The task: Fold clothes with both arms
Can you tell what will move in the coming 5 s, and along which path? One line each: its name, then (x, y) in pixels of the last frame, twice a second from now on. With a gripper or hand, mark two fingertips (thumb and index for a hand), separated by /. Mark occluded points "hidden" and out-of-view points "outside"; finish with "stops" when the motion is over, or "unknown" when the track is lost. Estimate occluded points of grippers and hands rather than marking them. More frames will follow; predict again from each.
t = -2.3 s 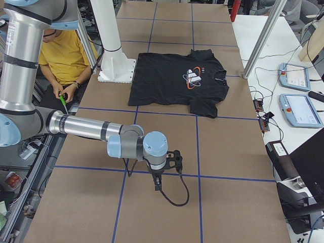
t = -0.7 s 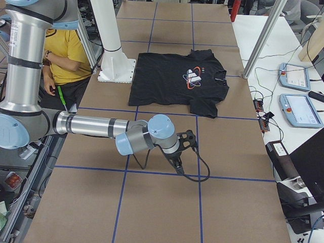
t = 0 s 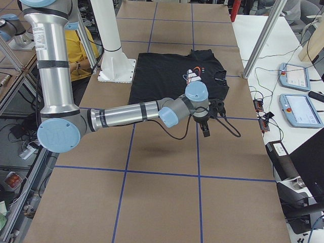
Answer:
pink plush toy: hidden hidden (57, 59) (55, 59) (53, 58) (52, 55) (52, 47) (54, 44) (57, 48) (54, 50) (52, 51)
hand on the left: outside outside (48, 59)/(52, 67) (46, 55)/(50, 63) (45, 52)/(47, 60) (45, 47)/(46, 54) (46, 38)/(46, 44) (47, 37)/(48, 44) (49, 48)/(52, 55) (47, 48)/(49, 54) (45, 46)/(47, 53)
hand on the right: outside outside (64, 56)/(59, 67) (63, 56)/(58, 64) (61, 55)/(58, 60) (60, 52)/(57, 55) (60, 45)/(56, 50) (61, 41)/(56, 47) (62, 43)/(57, 47) (60, 45)/(56, 48) (59, 47)/(55, 50)
robot's right gripper: (202, 119)/(206, 134) (217, 100)/(221, 112) (221, 98)/(224, 110) (221, 108)/(223, 119) (219, 112)/(220, 123) (216, 114)/(217, 121) (216, 114)/(216, 118) (216, 113)/(216, 113) (215, 101)/(215, 101) (211, 83)/(211, 83) (212, 84)/(212, 84)

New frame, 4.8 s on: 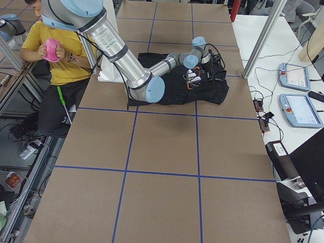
pink plush toy: (52, 50) (53, 52) (54, 53) (54, 56) (62, 58) hidden hidden hidden hidden hidden (64, 61)
hand on the left: (45, 46)/(47, 52) (46, 47)/(47, 54) (46, 48)/(47, 56) (47, 49)/(48, 57) (54, 49)/(54, 55) outside outside outside outside outside outside
hand on the right: (59, 46)/(56, 49) (59, 49)/(54, 51) (59, 51)/(54, 54) (60, 54)/(55, 58) (63, 60)/(57, 63) outside outside outside outside outside (73, 64)/(68, 69)
robot's left gripper: outside outside outside/(200, 0) (215, 6)/(211, 9) (219, 23)/(217, 28) (217, 37)/(217, 43) (212, 45)/(213, 50) (211, 48)/(211, 51) (210, 50)/(210, 52) (210, 51)/(210, 51) (211, 49)/(211, 49)
robot's right gripper: (212, 81)/(212, 82) (211, 86)/(211, 87) (216, 77)/(217, 84) (217, 74)/(219, 82) (210, 89)/(213, 100) (202, 112)/(208, 125) (197, 120)/(203, 134) stops

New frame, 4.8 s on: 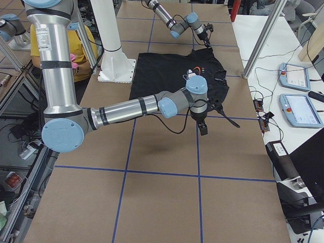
hand on the right: (73, 65)/(69, 71) (72, 62)/(67, 66) (71, 60)/(67, 64) (71, 59)/(66, 63) (72, 61)/(67, 64) (73, 63)/(69, 66) (75, 66)/(70, 69) outside outside outside (70, 61)/(65, 65)
robot's left gripper: (211, 50)/(211, 50) (211, 47)/(211, 47) (209, 50)/(209, 50) (206, 57)/(206, 57) (203, 63)/(203, 64) (204, 66)/(205, 66) (203, 61)/(205, 64) (191, 46)/(190, 49) (181, 39)/(180, 42) (165, 44)/(163, 46) (149, 47)/(148, 50)
robot's right gripper: (197, 120)/(203, 134) (197, 120)/(203, 134) (197, 120)/(203, 134) (197, 120)/(203, 134) (197, 120)/(203, 134) (197, 121)/(203, 134) (198, 119)/(203, 133) (192, 101)/(194, 114) (174, 88)/(173, 100) (155, 84)/(153, 95) (141, 86)/(139, 97)

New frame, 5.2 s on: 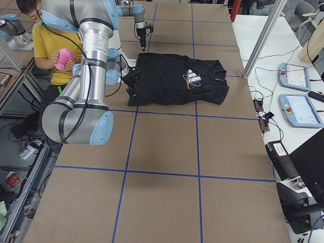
pink plush toy: (64, 59) (63, 60) (62, 61) (61, 62) (59, 65) stops
hand on the left: (59, 51)/(58, 57) (56, 53)/(56, 59) (53, 56)/(55, 61) (50, 58)/(52, 64) (45, 61)/(47, 67) (44, 62)/(47, 68) (47, 61)/(51, 68) (49, 60)/(53, 69) (49, 60)/(53, 70) stops
robot's left gripper: (145, 48)/(144, 52) (139, 51)/(138, 55) (139, 53)/(138, 55) (139, 54)/(139, 55) stops
robot's right gripper: (139, 87)/(137, 97) (139, 85)/(136, 95) (139, 85)/(136, 95) (139, 85)/(136, 95) (138, 85)/(136, 95) (138, 85)/(136, 95) (138, 85)/(136, 95) (138, 87)/(135, 97) (134, 88)/(131, 97) (131, 94)/(129, 102) (131, 98)/(129, 105)

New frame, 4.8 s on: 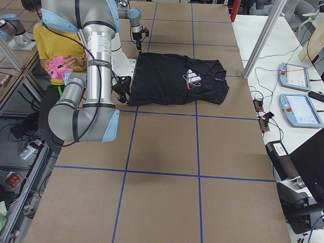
black printed T-shirt: (177, 80) (177, 80) (177, 80) (177, 80) (177, 80) (176, 79) (175, 78) (173, 76) (164, 75) (161, 75) (165, 76)
pink plush toy: (60, 67) (60, 65) (60, 63) (60, 64) (61, 66) (61, 64) (60, 58) (59, 52) (57, 50) (57, 50) (60, 52)
hand on the left: (50, 61)/(52, 72) (50, 62)/(53, 71) (51, 63)/(54, 70) (51, 64)/(54, 70) (51, 65)/(53, 71) (51, 62)/(53, 69) (51, 57)/(53, 64) (51, 52)/(53, 60) outside outside outside
hand on the right: (64, 57)/(62, 62) (66, 58)/(63, 63) (67, 59)/(65, 64) (69, 60)/(66, 65) (71, 60)/(67, 68) (71, 57)/(66, 65) (69, 53)/(65, 59) (68, 49)/(63, 53) outside outside outside
robot's left gripper: (141, 54)/(141, 54) (141, 54)/(141, 54) (141, 54)/(141, 54) (142, 54)/(142, 54) (142, 54)/(142, 54) (142, 54)/(142, 54) (142, 52)/(142, 52) (138, 41)/(138, 41) (126, 35)/(126, 35) (128, 35)/(128, 35) (153, 40)/(153, 40)
robot's right gripper: (131, 97)/(129, 104) (131, 100)/(129, 106) (130, 101)/(129, 107) (130, 100)/(128, 105) (131, 101)/(130, 104) (132, 102)/(132, 102) (132, 95)/(132, 95) (126, 87)/(126, 87) (110, 76)/(110, 76) (116, 72)/(116, 72) (135, 72)/(135, 72)

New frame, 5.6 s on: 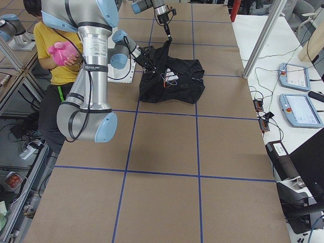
black printed T-shirt: (171, 78) (174, 78) (177, 78) (181, 77) (182, 78) (183, 79) stops
pink plush toy: (63, 53) (63, 54) (63, 54) (63, 55) (64, 56) (64, 57) (65, 58) (65, 58) (64, 59) (65, 62) (66, 65)
hand on the left: (52, 56)/(57, 63) (52, 57)/(56, 63) (51, 57)/(56, 63) (51, 57)/(56, 63) (52, 53)/(55, 58) (53, 49)/(54, 54) (54, 47)/(54, 52) (54, 47)/(53, 52) (54, 47)/(53, 52) (56, 50)/(55, 55) (57, 53)/(57, 58)
robot's left gripper: (170, 40)/(170, 40) (180, 38)/(180, 38) (190, 40)/(190, 40) (198, 42)/(198, 42) (203, 47)/(203, 47) (204, 53)/(204, 53) (205, 54)/(205, 54) (206, 52)/(205, 54) (199, 43)/(196, 47) (191, 41)/(189, 44) (177, 49)/(173, 52)
robot's right gripper: (157, 73)/(157, 74) (172, 75)/(172, 75) (188, 73)/(188, 73) (204, 73)/(203, 73) (210, 81)/(210, 82) (209, 93)/(209, 93) (208, 98)/(208, 98) (208, 94)/(208, 97) (206, 87)/(207, 95) (204, 84)/(205, 93) (204, 82)/(204, 91)

